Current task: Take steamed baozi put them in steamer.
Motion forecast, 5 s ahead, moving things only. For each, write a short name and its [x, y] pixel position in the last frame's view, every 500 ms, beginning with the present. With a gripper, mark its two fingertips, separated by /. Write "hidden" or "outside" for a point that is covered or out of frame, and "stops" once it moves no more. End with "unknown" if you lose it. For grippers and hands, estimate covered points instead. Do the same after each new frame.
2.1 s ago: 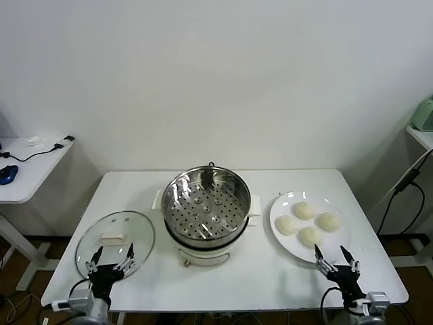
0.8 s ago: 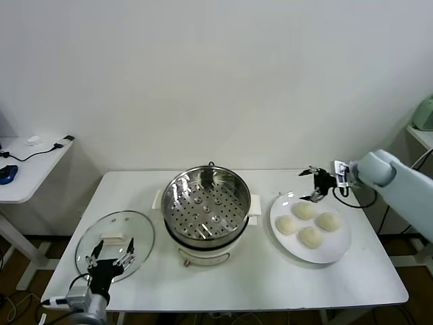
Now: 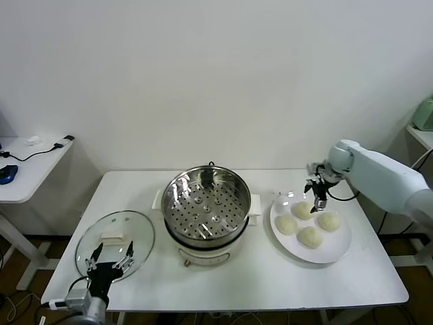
white steamed baozi: [304, 211] [304, 211] [304, 211] [297, 194] [262, 172] [222, 178] [212, 188] stops
robot's left gripper: [102, 244]/[131, 241] [102, 245]/[131, 243] [103, 246]/[132, 243] [105, 245]/[135, 243] [108, 243]/[137, 241] [109, 244]/[139, 242] [109, 245]/[139, 242] [109, 244]/[139, 241] [112, 242]/[141, 239] [111, 244]/[140, 241] [112, 246]/[141, 242]
robot's right gripper: [306, 195]/[311, 215] [306, 200]/[310, 220] [306, 204]/[308, 219] [300, 184]/[303, 199] [235, 155]/[247, 171] [210, 179]/[229, 186] [202, 185]/[221, 189] [198, 183]/[222, 190] [250, 160]/[271, 177] [294, 196]/[303, 219] [296, 212]/[300, 234]

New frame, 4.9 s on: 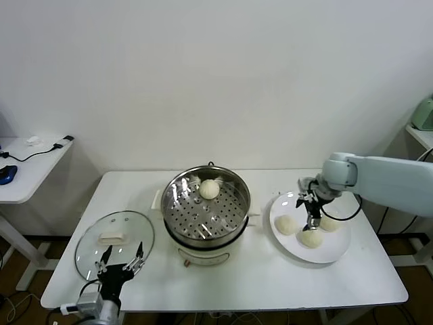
white steamed baozi: [287, 225] [287, 225] [282, 209] [275, 184] [241, 175] [198, 197] [186, 205] stops
white steamed baozi: [311, 236] [311, 236] [311, 236] [311, 236] [311, 236] [311, 236] [311, 236] [311, 236] [311, 236] [311, 236] [302, 219]
robot's right gripper: [298, 210]/[303, 233] [289, 213]/[291, 234] [289, 215]/[290, 231] [282, 178]/[284, 195] [217, 166]/[218, 185] [193, 191]/[194, 209] [188, 193]/[188, 217] [215, 174]/[218, 198] [298, 194]/[305, 218] [316, 218]/[322, 242] [309, 226]/[313, 248]

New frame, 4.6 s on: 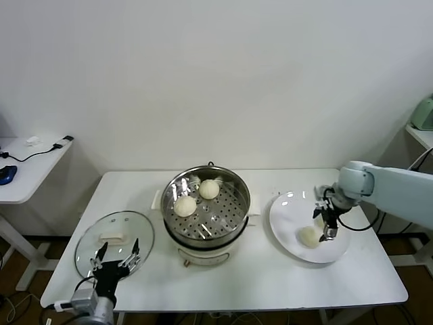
white steamed baozi: [311, 236] [299, 215] [288, 193] [274, 179] [249, 197] [223, 214] [202, 227] stops
robot's right gripper: [315, 220]/[320, 243] [309, 227]/[312, 247] [305, 211]/[310, 229] [241, 164]/[255, 182] [196, 206]/[219, 214] [192, 225]/[214, 229] [188, 222]/[216, 227] [231, 171]/[255, 186] [316, 177]/[329, 199] [335, 200]/[344, 222] [330, 209]/[337, 230]

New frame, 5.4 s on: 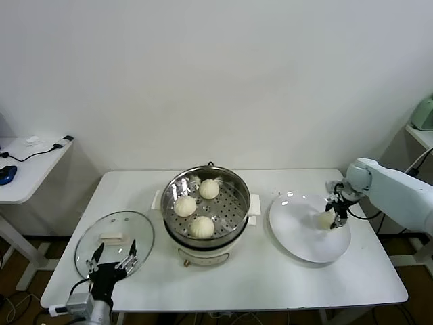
white steamed baozi: [327, 220] [312, 195] [286, 191] [253, 199] [228, 207] stops
robot's left gripper: [103, 244]/[134, 240] [105, 242]/[136, 238] [108, 239]/[139, 236] [107, 240]/[138, 237] [108, 241]/[139, 238] [106, 240]/[137, 236] [103, 236]/[134, 232] [101, 232]/[132, 230] [91, 231]/[123, 230] [78, 224]/[112, 226] [81, 226]/[105, 236]
robot's right gripper: [329, 213]/[333, 229] [319, 194]/[322, 210] [259, 160]/[262, 179] [230, 187]/[233, 206] [229, 198]/[233, 217] [221, 188]/[224, 211] [214, 124]/[208, 148] [272, 113]/[253, 129] [309, 159]/[286, 166] [324, 210]/[299, 212] [326, 226]/[301, 227]

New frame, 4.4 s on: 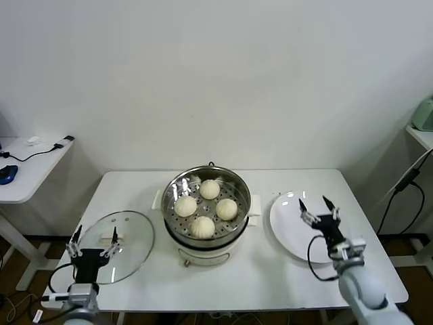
glass lid with white handle: [115, 246] [115, 246] [115, 246] [115, 246] [115, 246] [113, 246] [104, 239] [100, 214] [129, 192] [179, 193] [205, 198]
robot's left gripper: [81, 226]/[115, 227] [78, 224]/[106, 233] [91, 230]/[107, 243] [100, 228]/[111, 241] [102, 224]/[110, 237] [107, 227]/[110, 233] [101, 226]/[102, 227] [80, 194]/[81, 196] [116, 168]/[117, 169] [173, 170]/[174, 172] [200, 175]/[201, 177]
robot's right gripper: [323, 201]/[299, 204] [325, 225]/[300, 226] [324, 228]/[299, 229] [323, 228]/[298, 229] [319, 229]/[293, 229] [316, 229]/[291, 230] [317, 228]/[291, 229] [318, 226]/[292, 228] [316, 226]/[290, 229] [321, 227]/[295, 230] [328, 229]/[301, 230]

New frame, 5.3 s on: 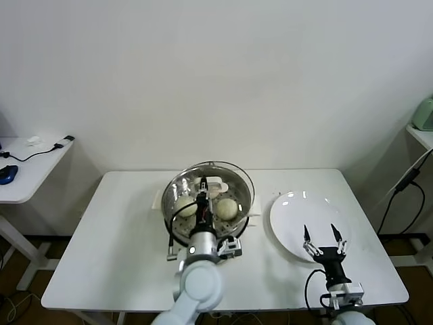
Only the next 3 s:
robot's left gripper: [204, 176]/[205, 177] [203, 181]/[203, 182] [202, 181]/[203, 184] [201, 178]/[206, 193] [175, 172]/[196, 190] [109, 192]/[140, 198] [104, 221]/[131, 223]
robot's right gripper: [331, 227]/[304, 228] [334, 224]/[306, 225] [333, 225]/[305, 225] [329, 226]/[302, 227] [329, 230]/[302, 231] [331, 233]/[303, 233] [328, 236]/[301, 236]

